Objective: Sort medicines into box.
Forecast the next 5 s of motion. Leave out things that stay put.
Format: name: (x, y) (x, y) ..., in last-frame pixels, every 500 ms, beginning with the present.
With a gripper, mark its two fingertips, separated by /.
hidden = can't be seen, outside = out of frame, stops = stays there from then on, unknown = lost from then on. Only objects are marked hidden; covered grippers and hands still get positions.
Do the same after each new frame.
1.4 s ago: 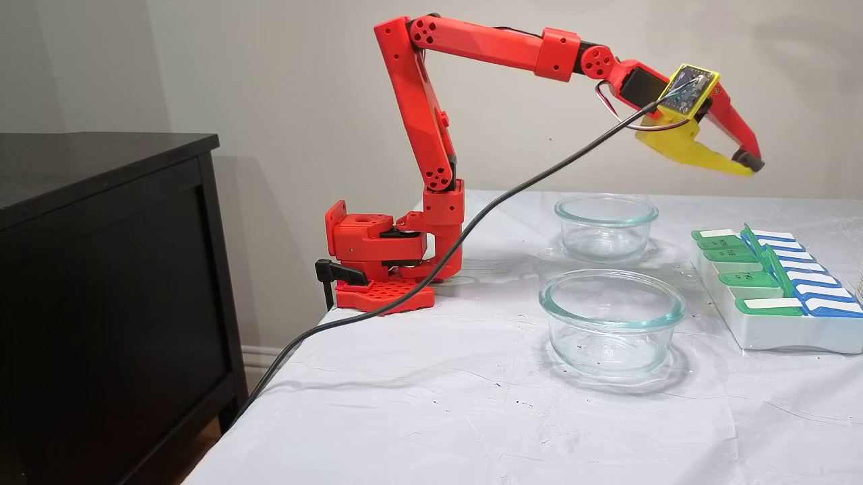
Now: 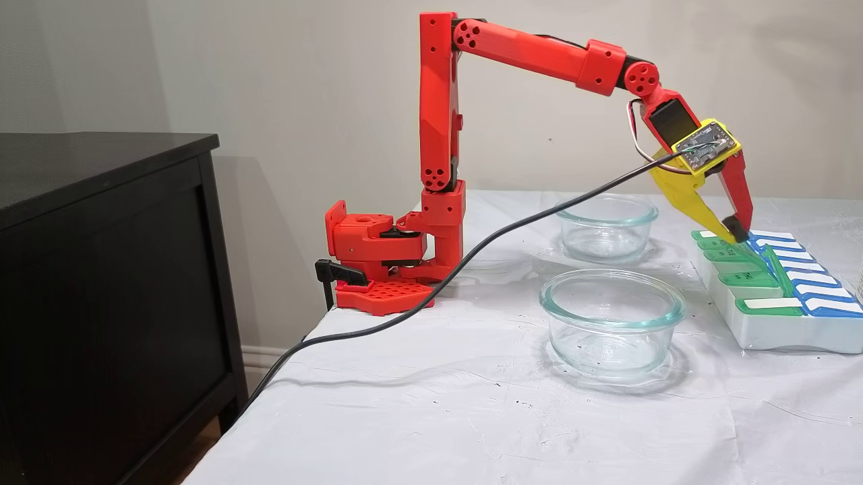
green pillbox lid (Wednesday): (748, 245) (740, 261) (736, 267) stops
green pillbox lid (Friday): (778, 272) (778, 272) (778, 272) (778, 272) (778, 272) (778, 272) (763, 281) (756, 289) stops
red and yellow gripper: (739, 243)/(747, 237) (716, 263)/(725, 259) (699, 272)/(710, 269) (741, 231)/(751, 224) (790, 237)/(800, 228) (803, 255)/(813, 246) (772, 271)/(783, 264) (754, 284)/(765, 278) stops

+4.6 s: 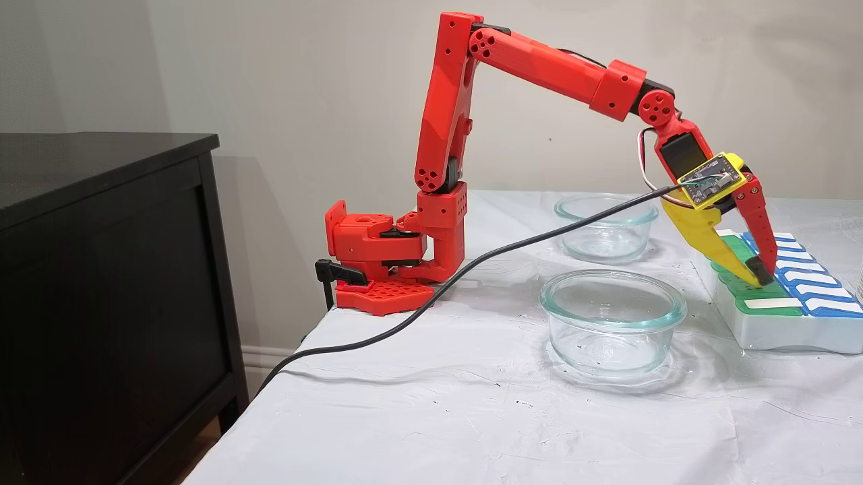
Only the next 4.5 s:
red and yellow gripper: (760, 287)/(771, 280) (757, 287)/(767, 282) (725, 267)/(736, 261) (694, 248)/(705, 241) (655, 236)/(666, 230) (584, 259)/(595, 255) (523, 279)/(534, 276) stops

